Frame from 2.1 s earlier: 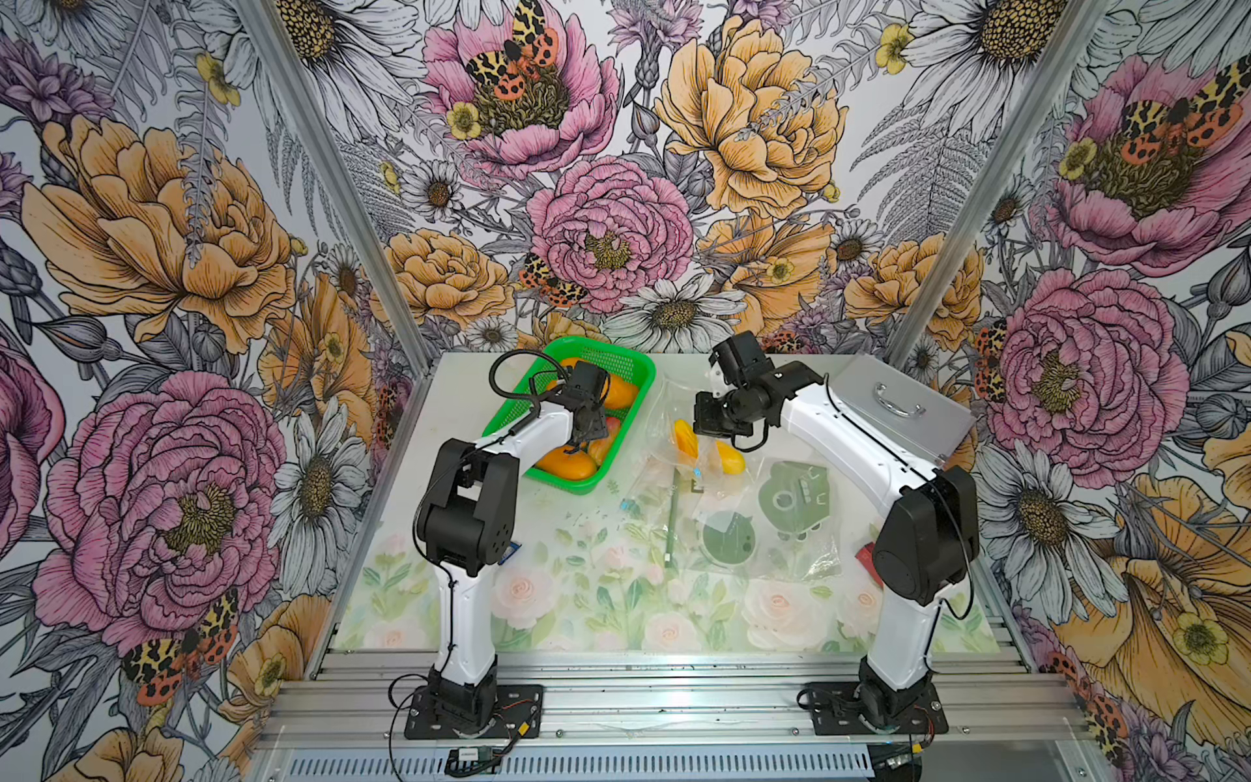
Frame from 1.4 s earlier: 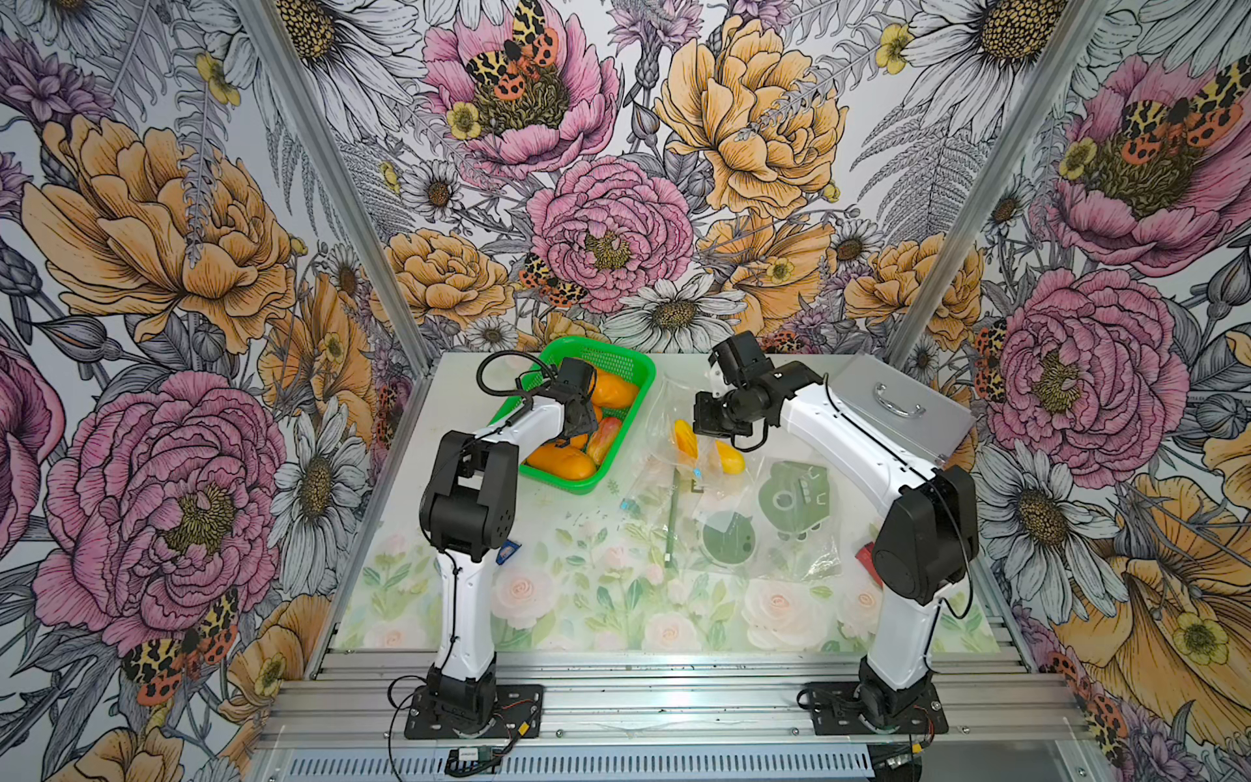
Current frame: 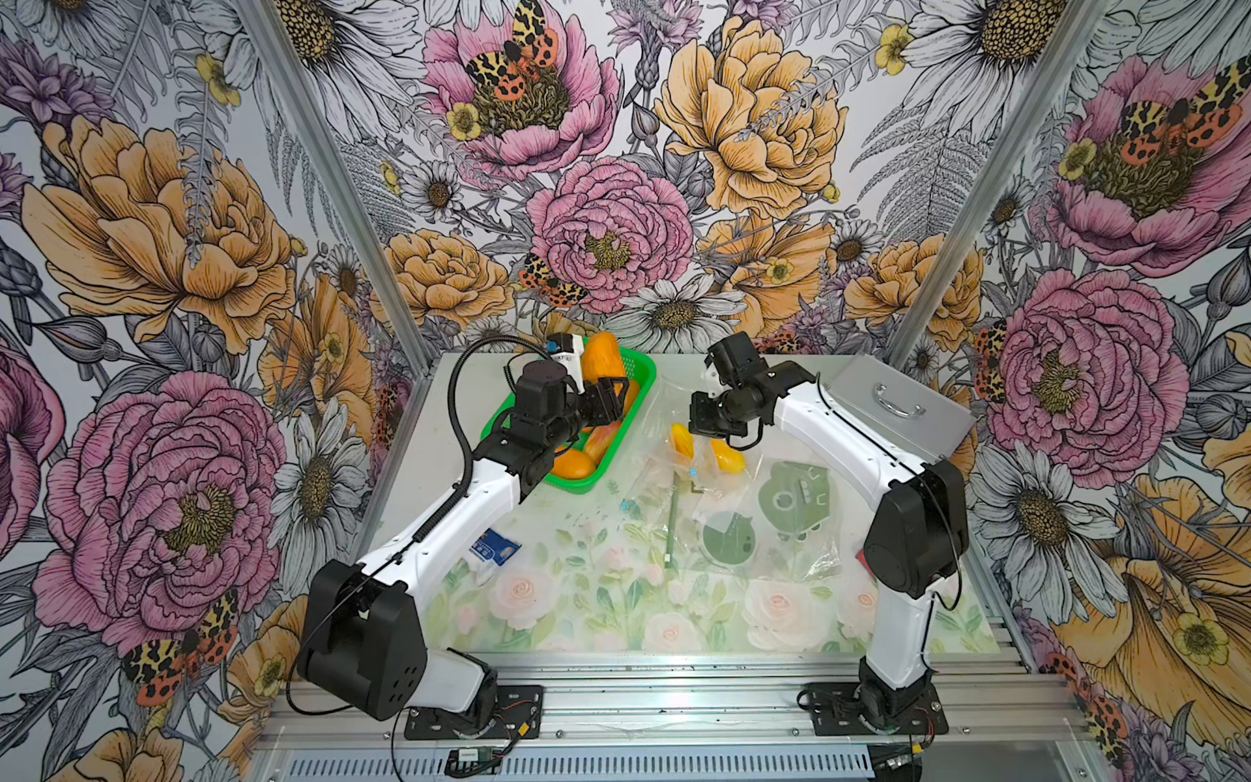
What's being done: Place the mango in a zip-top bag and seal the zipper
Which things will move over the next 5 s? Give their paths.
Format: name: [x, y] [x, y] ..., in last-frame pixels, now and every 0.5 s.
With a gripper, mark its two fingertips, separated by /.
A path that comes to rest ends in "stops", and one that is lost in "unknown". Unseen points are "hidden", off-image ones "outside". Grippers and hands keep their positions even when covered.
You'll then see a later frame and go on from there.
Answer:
orange mango: [604, 369] [665, 393] [667, 436] [669, 435] [683, 451] [686, 448] [693, 443] stops
robot's left gripper: [601, 386]/[628, 382] [658, 411]/[680, 413] [659, 449]/[681, 445] [652, 422]/[685, 410] [645, 418]/[683, 404] [644, 402]/[686, 400] [645, 435]/[691, 450] [653, 473]/[690, 489] [681, 476]/[723, 497] [694, 437]/[740, 452] [673, 436]/[704, 452]
robot's right gripper: [691, 428]/[691, 428] [694, 416]/[694, 417] [694, 419]/[694, 419] [687, 423]/[687, 423] [691, 419]/[692, 419] [695, 415]/[695, 415] [705, 410]/[705, 410] [722, 399]/[722, 399] [723, 396]/[723, 397] stops

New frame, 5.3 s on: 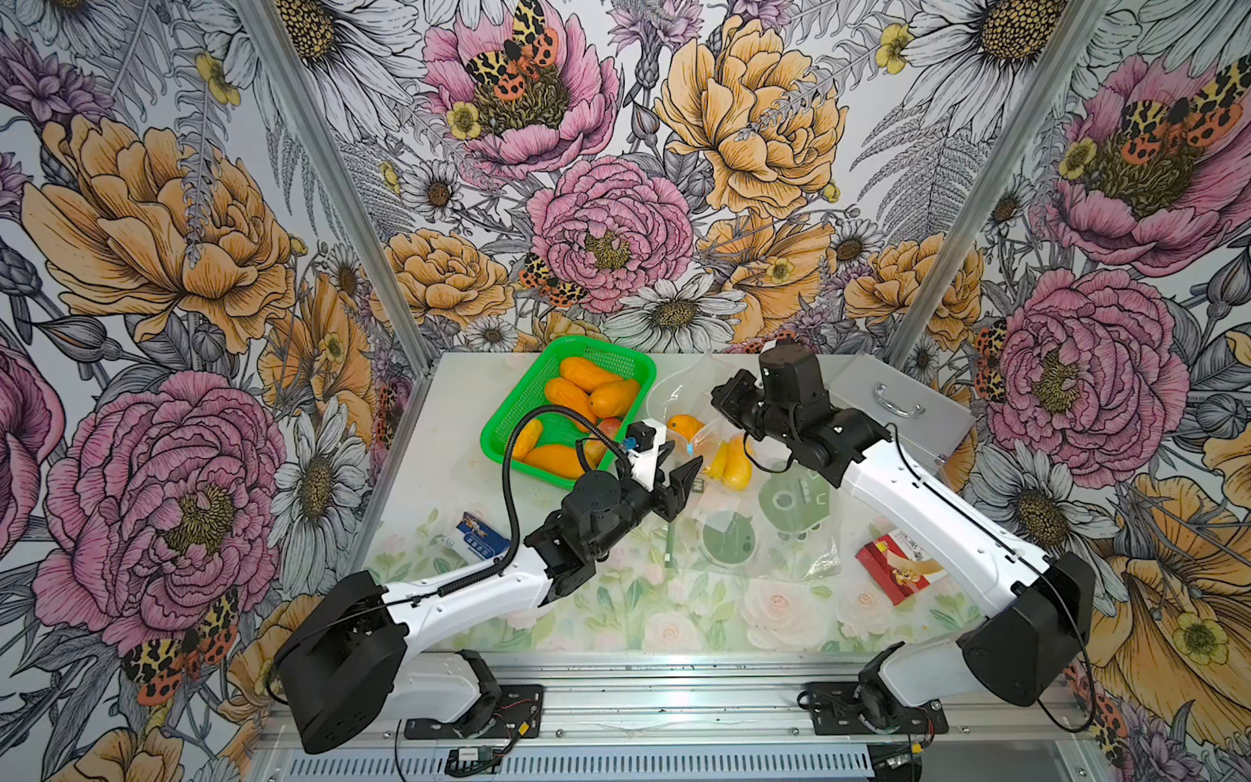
orange mango: [690, 434] [694, 443] [701, 451] [689, 470] [686, 484] [688, 490] [718, 480] [727, 496] [729, 514] [735, 516] [763, 526]
clear zip-top bag with white label: [704, 428] [704, 436] [708, 444] [705, 451] [701, 470] [701, 480] [714, 461] [729, 464] [741, 473] [743, 474] [751, 480]
yellow mango: [735, 463] [727, 476] [720, 489] [679, 512] [676, 526] [681, 531] [698, 519] [701, 521] [700, 526] [704, 528] [725, 539]
robot's left gripper: [675, 444]/[701, 459] [688, 445]/[702, 451] [684, 428]/[685, 428] [695, 411]/[695, 412] [683, 433]/[683, 434] [686, 443]/[687, 444] [681, 440]/[682, 441] [662, 421]/[665, 426] [660, 430]/[674, 456] [668, 415]/[672, 421] [675, 416]/[675, 417]
robot's right gripper: [714, 391]/[715, 391] [712, 403]/[712, 403] [715, 395]/[729, 405] [762, 351]/[796, 358] [742, 397]/[773, 396] [712, 414]/[735, 416] [743, 401]/[743, 401] [779, 411]/[779, 411] [789, 424]/[789, 424] [788, 424]/[788, 424] [787, 383]/[813, 384]

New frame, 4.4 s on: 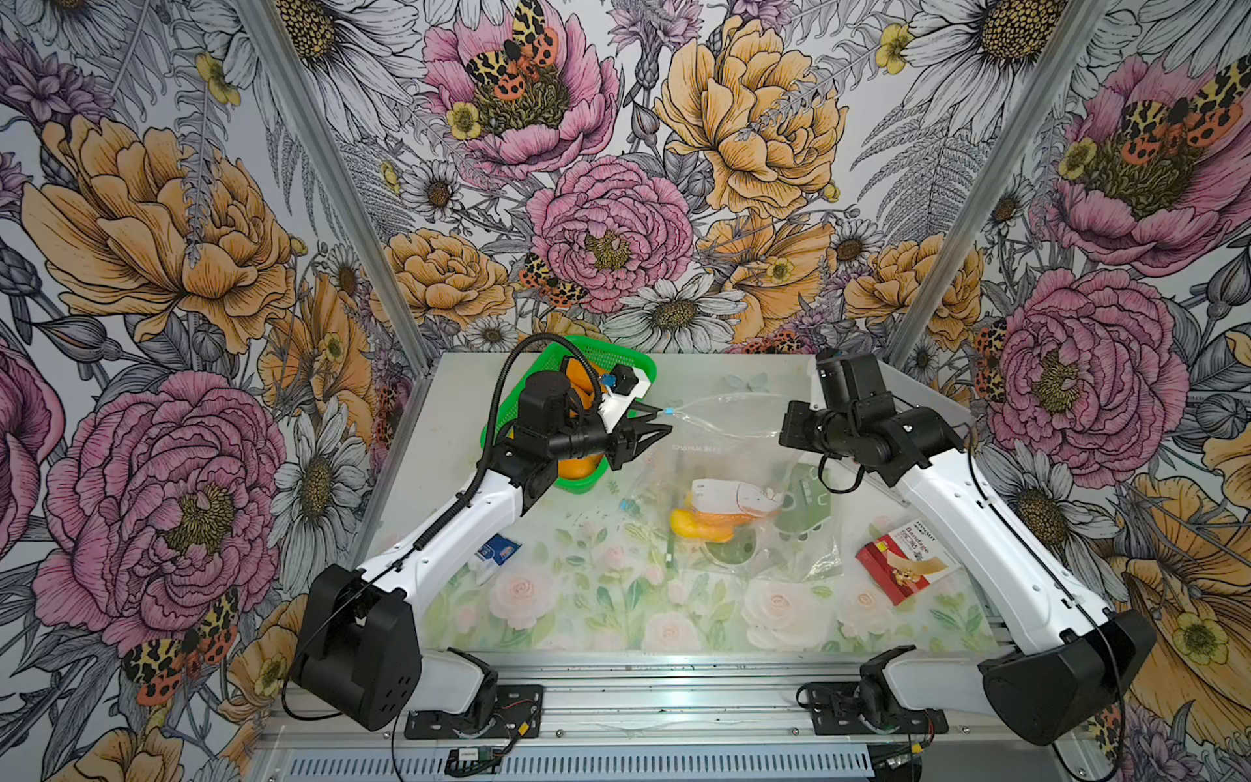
orange mango: [729, 514] [757, 524] [729, 524] [683, 520] stops
clear zip-top bag with white label: [741, 473] [749, 479] [735, 482] [711, 483] [705, 487] [698, 491] [696, 493] [696, 493] [693, 491] [683, 486] [679, 482]
yellow mango: [700, 526] [721, 537] [697, 530] [659, 519] [657, 523] [655, 528] [655, 532] [655, 531] [654, 531] [650, 529] [647, 523]
robot's left gripper: [663, 414]/[671, 429] [673, 416]/[674, 417] [676, 407]/[677, 408] [671, 404]/[671, 405] [666, 409]/[666, 410] [651, 419]/[651, 421] [649, 425]/[649, 426] [648, 425]/[648, 426] [642, 420]/[642, 421] [616, 413]/[616, 413] [613, 405]/[613, 406]
robot's right gripper: [788, 424]/[788, 424] [787, 398]/[804, 400] [781, 373]/[824, 368] [710, 393]/[729, 371] [684, 398]/[700, 370] [665, 417]/[676, 389] [650, 423]/[656, 402] [644, 421]/[645, 417] [646, 418]/[647, 415] [658, 419]/[659, 416] [694, 421]/[695, 419]

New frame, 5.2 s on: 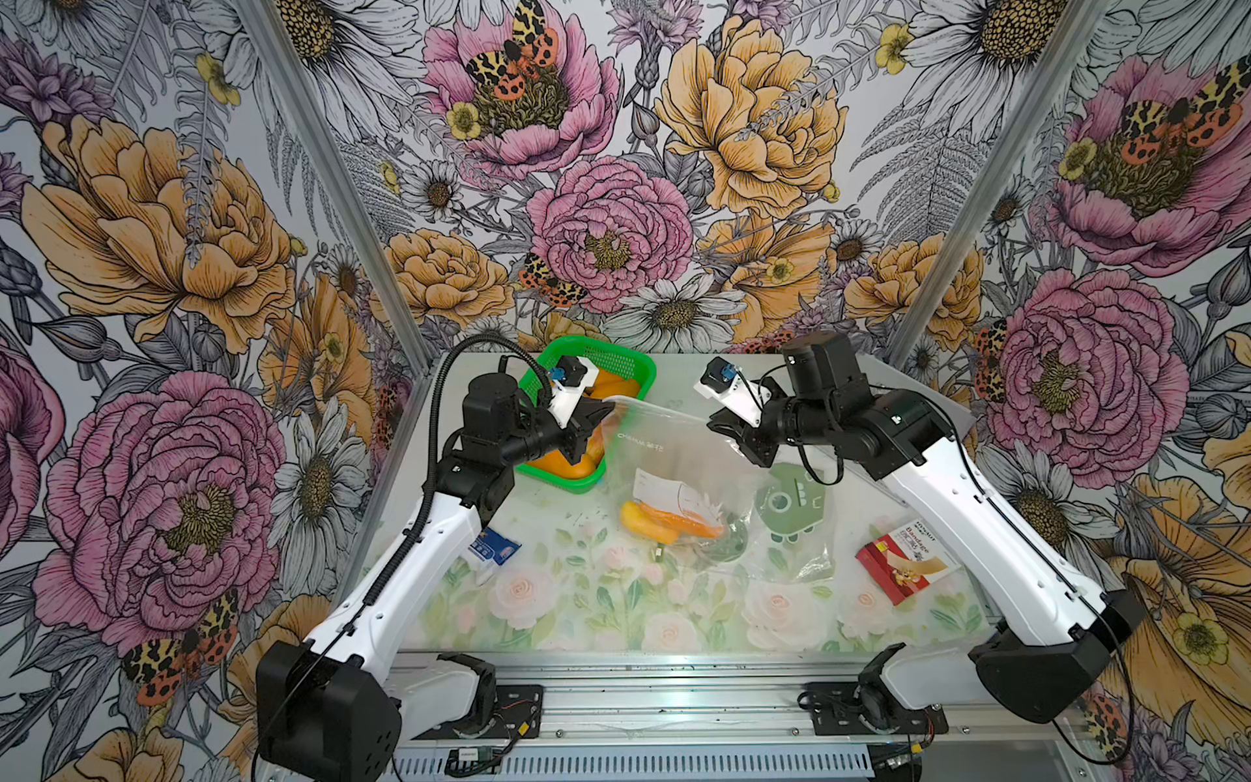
orange mango: [682, 520] [682, 519] [681, 517] [678, 515] [668, 512] [663, 508] [661, 505] [726, 473] [751, 429] [753, 405] [763, 409]
clear zip-top bag with white label: [682, 481] [683, 478] [683, 477] [681, 476] [677, 470] [672, 465] [671, 460] [711, 420] [739, 371] [748, 347] [765, 356]
yellow mango: [649, 522] [648, 522] [646, 521] [642, 519] [628, 513] [622, 508] [620, 507] [685, 474] [717, 426] [729, 397] [745, 401]
robot's left gripper: [610, 403]/[611, 404] [604, 399]/[604, 400] [603, 399]/[604, 399] [606, 397]/[607, 397] [615, 393]/[615, 394] [616, 390]/[617, 391] [616, 389]/[617, 389] [589, 357]/[631, 382] [578, 356]/[621, 366] [589, 377]/[630, 384] [594, 384]/[635, 389]
robot's right gripper: [713, 424]/[714, 421] [742, 427]/[743, 424] [752, 429]/[753, 426] [755, 426]/[757, 424] [750, 424]/[769, 397] [720, 428]/[736, 399] [699, 424]/[700, 423] [734, 378]/[734, 378] [774, 324]/[774, 324] [778, 303]/[778, 303] [791, 331]/[791, 331]

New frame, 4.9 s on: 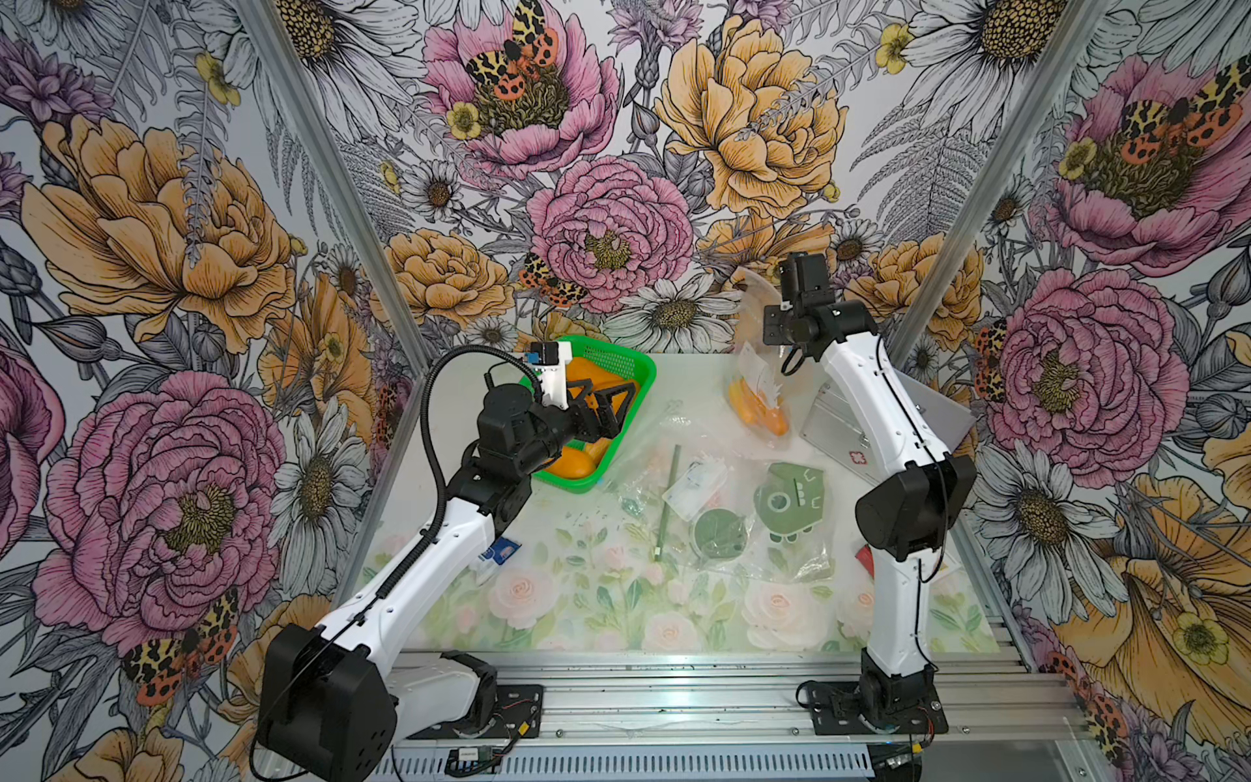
robot's left gripper: [593, 383]/[634, 388] [601, 388]/[641, 393] [597, 407]/[640, 407] [570, 426]/[616, 419] [526, 450]/[568, 428] [514, 461]/[554, 435] [512, 463]/[553, 436] [514, 465]/[554, 438] [517, 464]/[556, 438] [547, 454]/[585, 431] [610, 459]/[643, 434]
robot's right gripper: [788, 323]/[789, 323] [787, 333]/[811, 335] [785, 314]/[823, 317] [776, 349]/[819, 349] [657, 485]/[701, 477] [618, 501]/[662, 489] [637, 503]/[657, 496] [661, 493]/[661, 493] [670, 462]/[670, 462] stops

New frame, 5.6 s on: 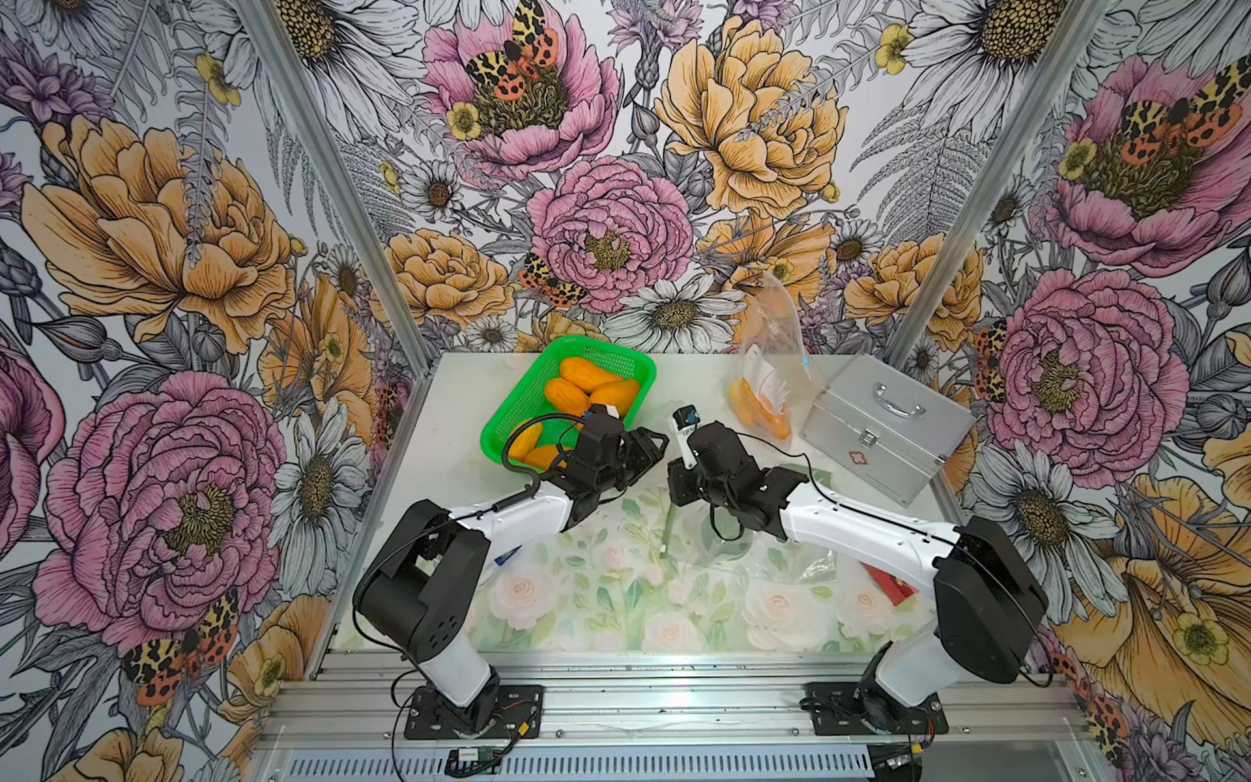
empty clear zip-top bag: [700, 481] [704, 483] [713, 483] [715, 490] [717, 497] stops
robot's left gripper: [651, 454]/[667, 439] [666, 441]/[667, 441] [688, 434]/[688, 435] [693, 475]/[693, 476] [695, 486]/[696, 487] [696, 486]/[696, 487] [694, 485]/[695, 486] [695, 485]/[695, 487] [695, 487]/[695, 488] [684, 463]/[703, 496] [654, 396]/[698, 416]
robot's right gripper: [669, 467]/[670, 467] [678, 464]/[686, 462] [727, 411]/[760, 412] [716, 418]/[750, 425] [726, 415]/[759, 428] [722, 424]/[747, 436] [722, 419]/[747, 430] [717, 426]/[742, 437] [711, 433]/[731, 442] [715, 438]/[715, 438] [705, 420]/[706, 420]

